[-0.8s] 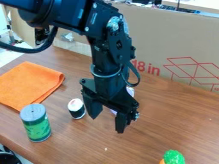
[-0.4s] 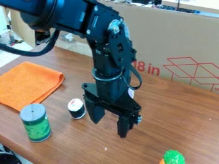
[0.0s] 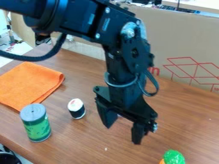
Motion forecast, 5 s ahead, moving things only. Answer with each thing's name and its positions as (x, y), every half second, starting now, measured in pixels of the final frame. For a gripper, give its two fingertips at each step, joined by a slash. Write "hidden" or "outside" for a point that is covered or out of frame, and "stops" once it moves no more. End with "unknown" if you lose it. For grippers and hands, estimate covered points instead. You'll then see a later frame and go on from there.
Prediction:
orange toy pineapple with green top: (172, 163) (172, 163) (172, 163) (172, 163) (172, 163) (177, 157) (182, 131) (183, 122) (183, 116) stops
black robot gripper: (108, 128)/(137, 143) (136, 140)/(165, 159) (146, 148)/(176, 163) (154, 155)/(185, 163) (160, 160)/(186, 163) (167, 154)/(188, 163) (171, 127)/(193, 140) (173, 118)/(192, 129) (175, 112)/(191, 122) (173, 109)/(191, 119) (170, 93)/(195, 103)

